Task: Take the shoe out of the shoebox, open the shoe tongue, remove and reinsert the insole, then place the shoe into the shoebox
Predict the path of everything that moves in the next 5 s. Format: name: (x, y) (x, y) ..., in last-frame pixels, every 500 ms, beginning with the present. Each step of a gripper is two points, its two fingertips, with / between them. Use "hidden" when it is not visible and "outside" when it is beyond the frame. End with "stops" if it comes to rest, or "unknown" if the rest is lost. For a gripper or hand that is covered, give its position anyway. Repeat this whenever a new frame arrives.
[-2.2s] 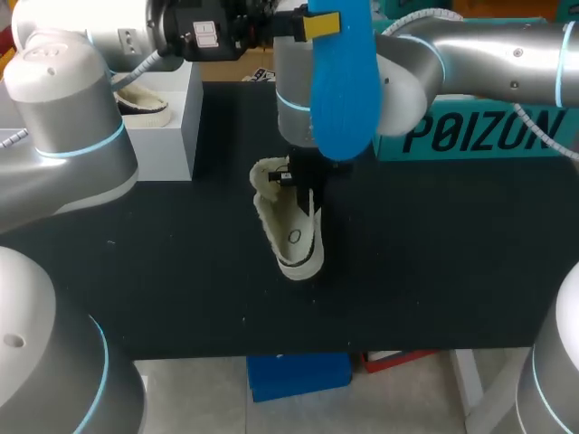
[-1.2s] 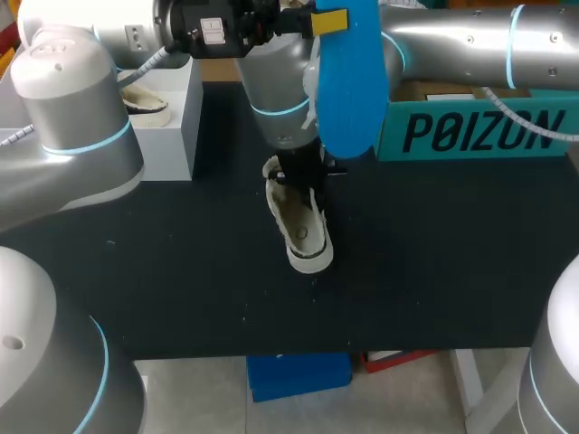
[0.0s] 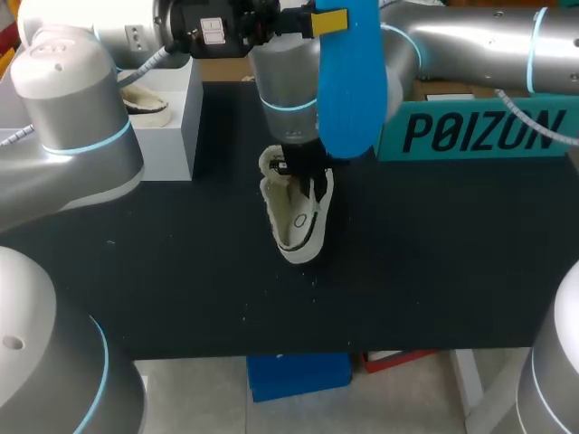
white and blue insole: (351, 61) (351, 61) (351, 61) (351, 61) (351, 61) (351, 61) (351, 61) (351, 61) (348, 71) (343, 82) (327, 115)
robot's left gripper: (347, 16)/(346, 17) (347, 16)/(346, 17) (347, 16)/(346, 17) (347, 16)/(346, 17) (347, 16)/(346, 17) (347, 16)/(346, 17) (347, 16)/(346, 17) (347, 16)/(346, 17) (349, 18)/(348, 20) (343, 69)/(343, 73) (346, 80)/(345, 86)
robot's right gripper: (316, 199)/(317, 199) (313, 206)/(314, 206) (318, 212)/(318, 212) (318, 214)/(322, 214) (312, 194)/(348, 203) (334, 184)/(375, 200) (338, 169)/(372, 192) (340, 154)/(363, 179) (347, 145)/(358, 173) stops

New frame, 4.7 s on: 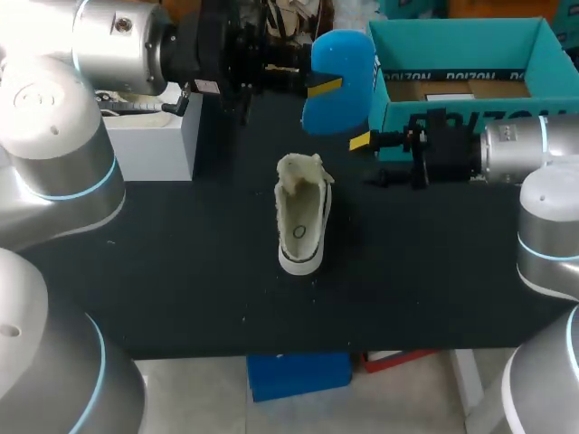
white and blue insole: (339, 83) (320, 136) (288, 196) (278, 223) (280, 232) (286, 234) (296, 217) (290, 203) (291, 192) (299, 186) (300, 185)
robot's left gripper: (343, 69)/(342, 75) (332, 119)/(331, 124) (287, 205)/(286, 210) (276, 241)/(275, 246) (275, 256)/(275, 259) (286, 256)/(285, 259) (298, 241)/(297, 244) (295, 235)/(294, 237) (291, 220)/(291, 222) (299, 214)/(299, 216) (299, 214)/(299, 216)
robot's right gripper: (350, 147)/(358, 175) (350, 147)/(358, 175) (350, 147)/(358, 175) (350, 147)/(358, 175) (350, 147)/(358, 175) (350, 147)/(358, 175) (350, 147)/(358, 175) (350, 147)/(358, 175) (350, 147)/(358, 175) (350, 147)/(358, 175) (329, 154)/(336, 179)

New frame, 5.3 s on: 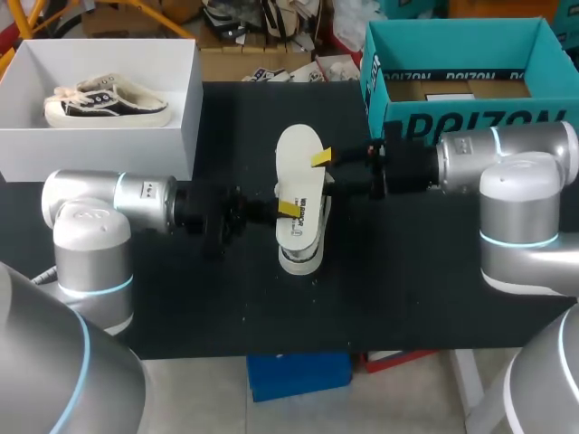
robot's left gripper: (299, 214)/(299, 216) (299, 214)/(299, 216) (299, 214)/(299, 216) (294, 204)/(290, 221) (275, 196)/(259, 210) (263, 199)/(234, 200) (270, 202)/(228, 198) (292, 191)/(242, 200) (300, 203)/(246, 209) (314, 206)/(260, 212) (314, 208)/(262, 210)
robot's right gripper: (310, 163)/(317, 189) (298, 164)/(306, 188) (301, 166)/(305, 176) (303, 170)/(303, 171) stops

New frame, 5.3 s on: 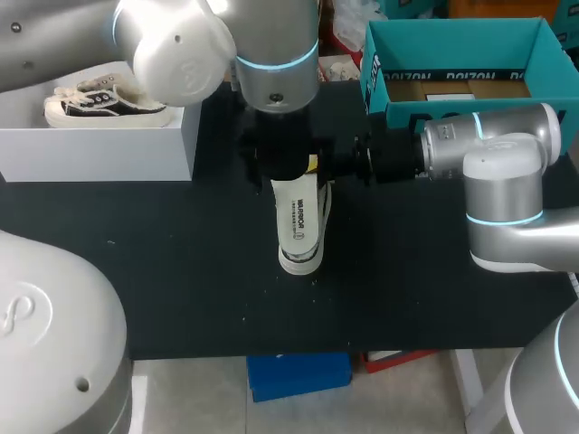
robot's left gripper: (319, 187)/(268, 188) (319, 155)/(270, 156) (315, 130)/(268, 133) (309, 113)/(263, 119) (313, 134)/(265, 139) (309, 170)/(259, 173) (309, 204)/(257, 206) (315, 202)/(265, 206) (290, 200)/(250, 206) (280, 201)/(249, 214) (268, 192)/(251, 217)

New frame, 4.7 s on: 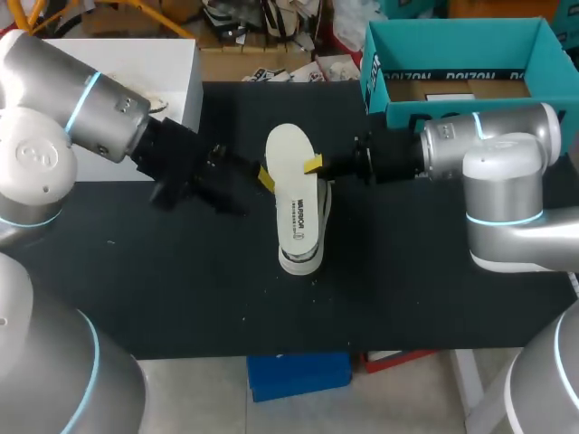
white and blue insole: (293, 186) (293, 186) (293, 186) (293, 186) (293, 186) (293, 186) (293, 186) (293, 186) (294, 188) (292, 193) (278, 212)
robot's left gripper: (272, 190)/(249, 211) (266, 187)/(250, 213) (261, 184)/(253, 217) (259, 184)/(252, 218) (259, 168)/(261, 202) (277, 169)/(280, 199) (287, 175)/(288, 190) (293, 177)/(293, 183) (296, 183)/(296, 185) (297, 189)/(297, 191) (280, 206)/(279, 208)
robot's right gripper: (303, 170)/(303, 171) (303, 170)/(303, 171) (303, 170)/(303, 171) (303, 170)/(303, 171) (303, 170)/(303, 171) (303, 170)/(303, 171) (303, 170)/(303, 171) (303, 170)/(303, 171) (303, 170)/(303, 171) (306, 163)/(311, 173) (319, 158)/(338, 184)

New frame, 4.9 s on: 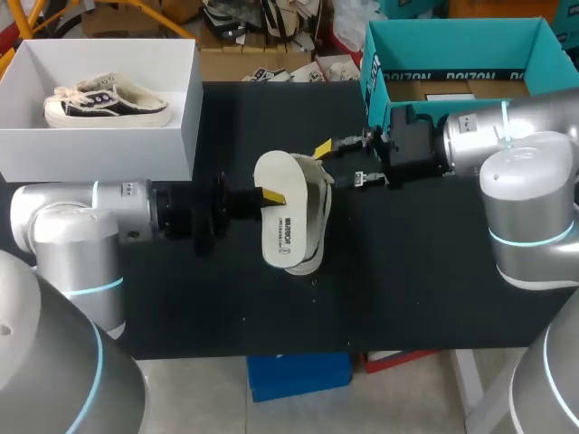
white and blue insole: (281, 208) (267, 229) (257, 246) (259, 256) (265, 259) (282, 252) (289, 246) (294, 240) (299, 232) stops
robot's left gripper: (284, 201)/(284, 203) (263, 226)/(263, 228) (261, 238)/(260, 241) (264, 252)/(262, 254) (271, 250)/(269, 252) (292, 245)/(290, 247) (294, 243)/(292, 245) (298, 237)/(296, 240) (303, 230)/(301, 232) (307, 224)/(304, 227) (314, 217)/(297, 235)
robot's right gripper: (315, 156)/(333, 181) (333, 172)/(356, 200) (349, 186)/(375, 214) (362, 194)/(390, 224) stops

